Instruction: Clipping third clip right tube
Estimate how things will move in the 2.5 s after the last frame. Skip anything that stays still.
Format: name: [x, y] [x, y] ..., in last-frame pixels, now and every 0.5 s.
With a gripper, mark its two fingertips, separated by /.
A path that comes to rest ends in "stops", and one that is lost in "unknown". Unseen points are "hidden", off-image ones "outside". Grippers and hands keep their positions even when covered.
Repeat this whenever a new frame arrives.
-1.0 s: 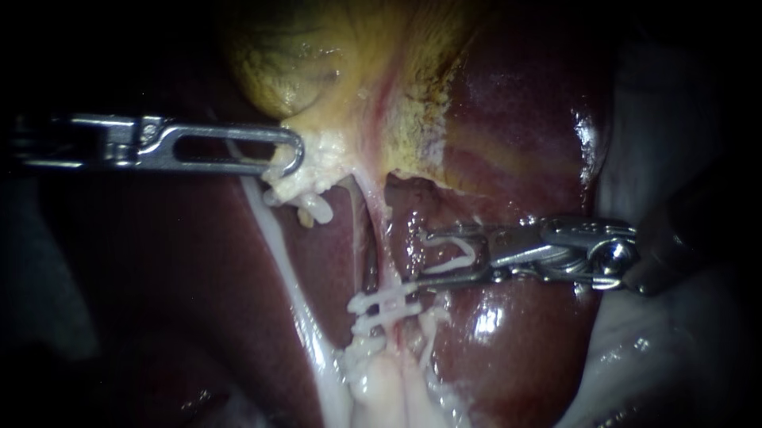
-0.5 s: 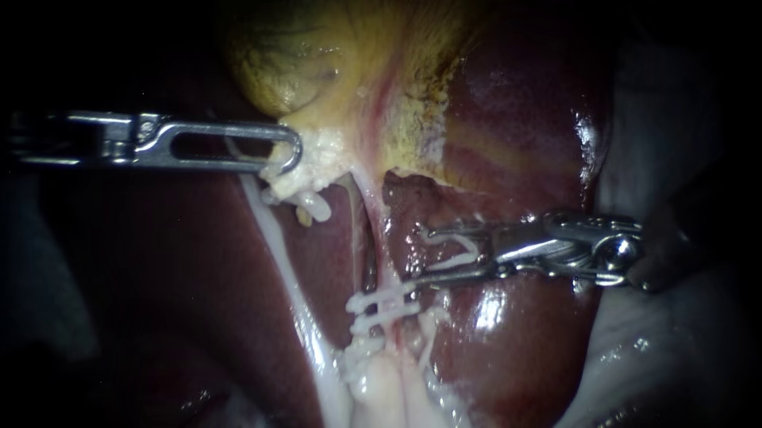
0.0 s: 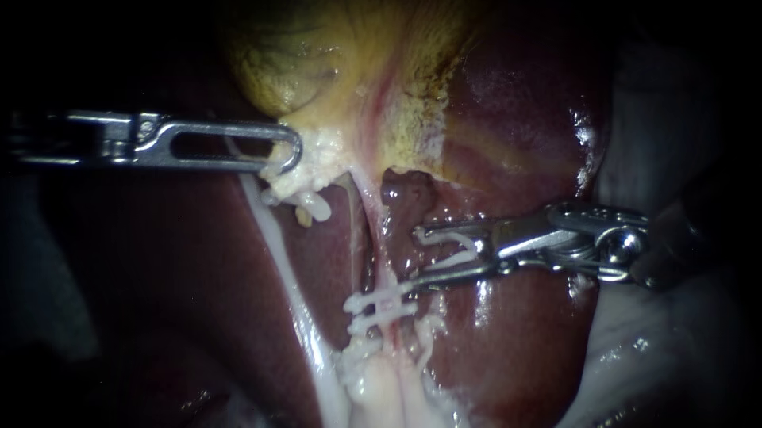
white surgical clip: [445, 253] [424, 248] [408, 243] [369, 246] [362, 231] [355, 222]
right gripper: [416, 231]/[401, 287] [393, 227]/[381, 279] [377, 221]/[361, 271] [332, 225]/[321, 276] [324, 212]/[314, 257] [311, 220]/[307, 235]

